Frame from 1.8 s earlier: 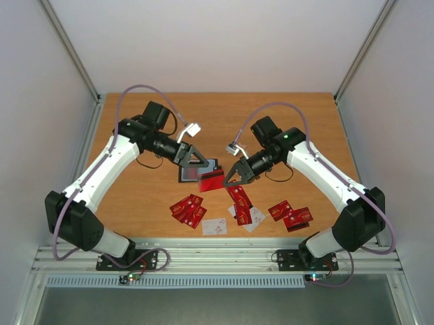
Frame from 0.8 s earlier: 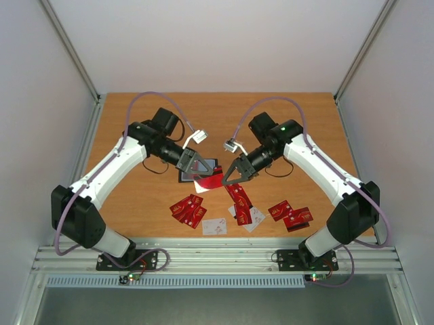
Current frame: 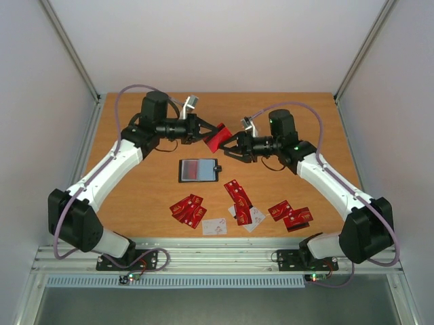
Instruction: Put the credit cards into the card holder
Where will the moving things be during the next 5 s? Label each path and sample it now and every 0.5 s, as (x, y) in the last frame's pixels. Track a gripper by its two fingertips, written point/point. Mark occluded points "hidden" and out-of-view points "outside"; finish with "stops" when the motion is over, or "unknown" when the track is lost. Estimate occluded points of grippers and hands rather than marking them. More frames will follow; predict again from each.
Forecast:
red card with black stripe: (218, 138) (218, 122) (218, 123) (217, 125) (217, 127) (218, 130) (218, 131) (205, 147) (194, 160) (192, 158) (191, 158)
robot's left gripper: (217, 130)/(217, 130) (216, 115)/(216, 115) (215, 119)/(217, 114) (210, 128)/(210, 126) (210, 133)/(210, 132) (210, 134)/(210, 133) (213, 132)/(213, 132) (198, 138)/(198, 138) (189, 161)/(190, 161) stops
robot's right gripper: (219, 147)/(224, 153) (218, 125)/(218, 128) (216, 122)/(216, 122) (217, 127)/(217, 128) (218, 132)/(218, 132) (218, 135)/(218, 135) (218, 135)/(218, 135) (225, 126)/(227, 134) (226, 147)/(231, 154) (217, 159)/(224, 164) (217, 163)/(223, 168)

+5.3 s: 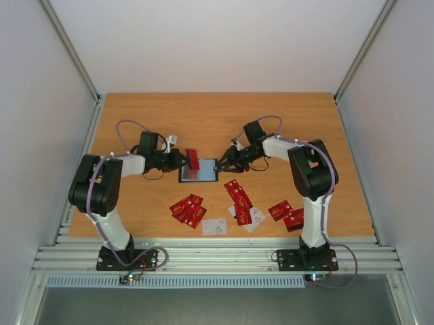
red card with black stripe: (193, 159) (194, 160) (193, 162) (192, 162) (191, 162) (192, 161) (191, 161) (192, 164) (194, 166) (194, 169) (196, 171)
robot's left gripper: (189, 161)/(189, 160) (190, 161)/(190, 161) (189, 163)/(189, 163) (187, 164)/(187, 163) (189, 163)/(189, 163) (189, 164)/(189, 164) (187, 163)/(188, 163) (189, 165)/(189, 165) (191, 168)/(191, 168) (191, 171)/(192, 171) (193, 172)/(193, 172)

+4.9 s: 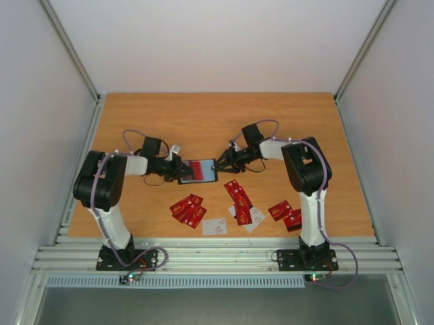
red card with black stripe: (195, 171) (198, 170) (201, 170) (204, 170) (206, 169) (206, 169) (206, 169) (205, 170) (204, 171) stops
robot's left gripper: (193, 172)/(193, 172) (196, 172)/(196, 172) (200, 171)/(200, 171) (201, 171)/(201, 171) (202, 172)/(204, 171) (201, 173)/(206, 169) (199, 174)/(206, 171) (199, 174)/(207, 172) (192, 176)/(204, 174) (190, 172)/(197, 172) (193, 174)/(195, 174)
robot's right gripper: (214, 165)/(219, 170) (214, 165)/(219, 170) (214, 165)/(219, 170) (214, 165)/(218, 170) (214, 165)/(218, 170) (214, 165)/(218, 169) (214, 163)/(217, 168) (214, 163)/(217, 168) (217, 162)/(223, 167) (209, 164)/(216, 168) (203, 171)/(210, 175)

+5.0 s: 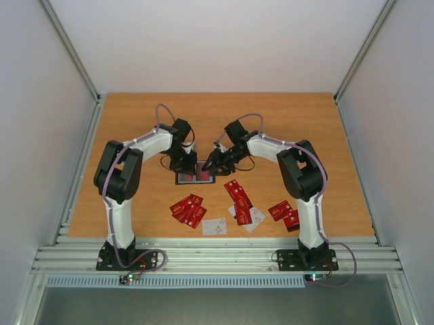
robot's left gripper: (193, 174)/(195, 174) (195, 174)/(196, 174) (195, 175)/(196, 174) (195, 175)/(196, 175) (195, 175)/(196, 175) (195, 175)/(196, 175) (196, 175)/(196, 175) (197, 175)/(197, 175) (193, 167)/(194, 167) (184, 168)/(185, 167) (171, 170)/(172, 169)
robot's right gripper: (202, 170)/(209, 175) (203, 170)/(210, 174) (205, 171)/(212, 176) (205, 172)/(212, 176) (205, 173)/(212, 177) (205, 172)/(211, 176) (202, 169)/(209, 173) (200, 167)/(206, 171) (200, 167)/(206, 172) (199, 166)/(205, 170) (179, 168)/(185, 172)

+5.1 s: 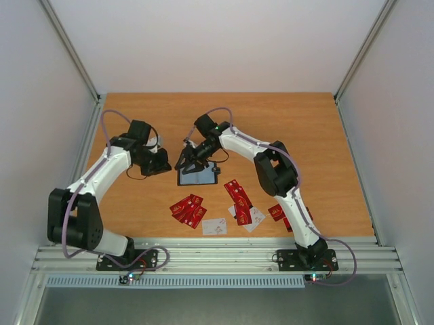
robot's left gripper: (170, 169)/(171, 168) (158, 162)/(167, 159) (161, 184)/(171, 181) (182, 204)/(192, 203) (210, 199)/(219, 199) (220, 192)/(230, 191) (230, 194)/(240, 192) (231, 194)/(239, 192) (231, 195)/(239, 194) stops
robot's right gripper: (177, 168)/(183, 173) (174, 156)/(181, 159) (211, 176)/(222, 180) (234, 200)/(249, 207) (245, 202)/(259, 209) (242, 190)/(254, 195) (240, 193)/(251, 198) (238, 192)/(247, 199) (237, 188)/(246, 194) (240, 191)/(249, 196) (236, 193)/(244, 198)

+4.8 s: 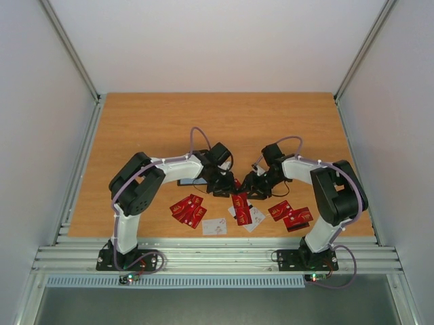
red VIP card: (181, 206) (181, 206) (181, 206) (181, 206) (181, 211) (183, 224) (187, 230) stops
robot's left gripper: (230, 196)/(238, 195) (225, 201)/(233, 199) (215, 199)/(224, 199) (183, 199)/(194, 200) (186, 195)/(196, 198) (181, 217)/(192, 219) (181, 226)/(193, 225) (181, 213)/(192, 212) (181, 214)/(190, 214) (182, 215)/(190, 216) (184, 218)/(192, 218)
robot's right gripper: (237, 192)/(245, 198) (230, 196)/(239, 202) (232, 202)/(241, 206) (218, 220)/(228, 221) (220, 222)/(230, 223) (221, 221)/(230, 223) (217, 223)/(226, 225) (207, 230)/(216, 233) (198, 240)/(209, 245) (189, 239)/(199, 243) (183, 237)/(193, 242)

